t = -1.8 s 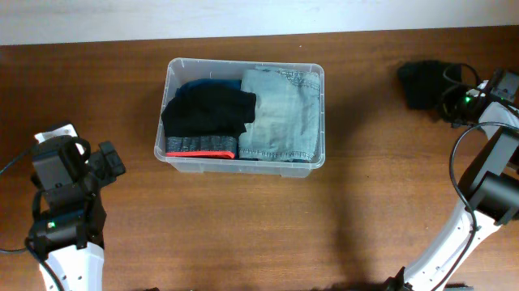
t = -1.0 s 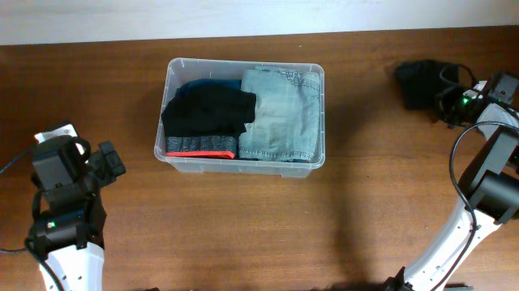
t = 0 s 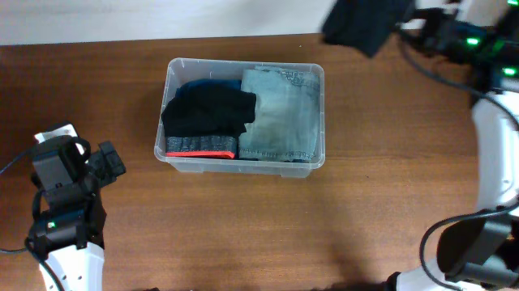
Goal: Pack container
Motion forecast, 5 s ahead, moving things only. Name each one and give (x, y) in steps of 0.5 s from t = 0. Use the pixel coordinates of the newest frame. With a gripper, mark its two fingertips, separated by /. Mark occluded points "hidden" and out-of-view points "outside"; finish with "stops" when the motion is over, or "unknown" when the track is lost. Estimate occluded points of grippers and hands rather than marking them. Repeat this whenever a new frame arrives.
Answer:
black folded garment: (367, 19) (224, 58) (200, 79) (204, 86) (208, 92) stops
robot's right gripper: (380, 20)/(380, 20) (237, 65)/(237, 65) (207, 78)/(207, 78) (202, 96)/(209, 98) (217, 107)/(236, 111) (226, 73)/(248, 73) (212, 85)/(212, 85) (214, 103)/(214, 103) (201, 104)/(203, 103) (251, 55)/(251, 55) (226, 32)/(226, 31)

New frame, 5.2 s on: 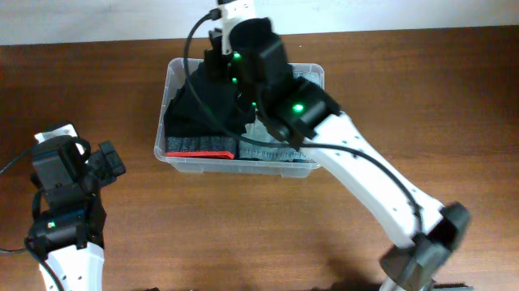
robot's right gripper: (208, 38)/(208, 38) (193, 59)/(193, 59) (220, 67)/(220, 67) (204, 74)/(204, 74) (192, 62)/(192, 62) (199, 93)/(200, 93) (201, 94)/(203, 93) (242, 52)/(292, 39) (385, 90)/(441, 100) (397, 135)/(453, 150) (371, 142)/(423, 156)

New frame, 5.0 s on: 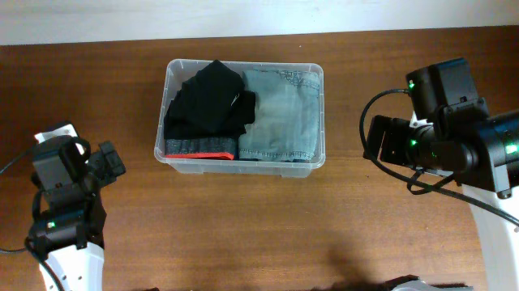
robot's left gripper: (58, 171)/(104, 151) (58, 171)/(104, 151) (58, 172)/(104, 151) (58, 172)/(104, 151) (59, 173)/(105, 153) (59, 173)/(105, 153) (59, 173)/(105, 153) (59, 173)/(105, 153) (59, 173)/(105, 153) (47, 177)/(98, 155) (104, 192)/(149, 181)
robot's right gripper: (371, 142)/(423, 156) (379, 145)/(432, 159) (402, 159)/(451, 172) (382, 175)/(427, 177) (370, 171)/(412, 168) (363, 176)/(404, 174) stops

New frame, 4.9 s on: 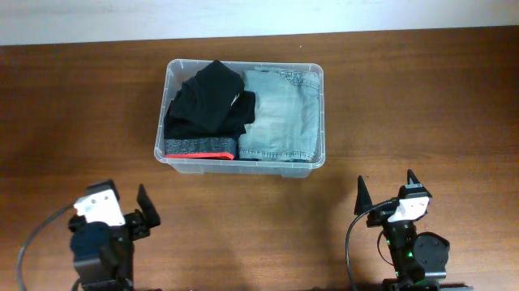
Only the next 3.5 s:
robot's left gripper: (96, 201)/(142, 188) (141, 176)/(183, 179) (139, 180)/(184, 185) (141, 182)/(184, 185) stops

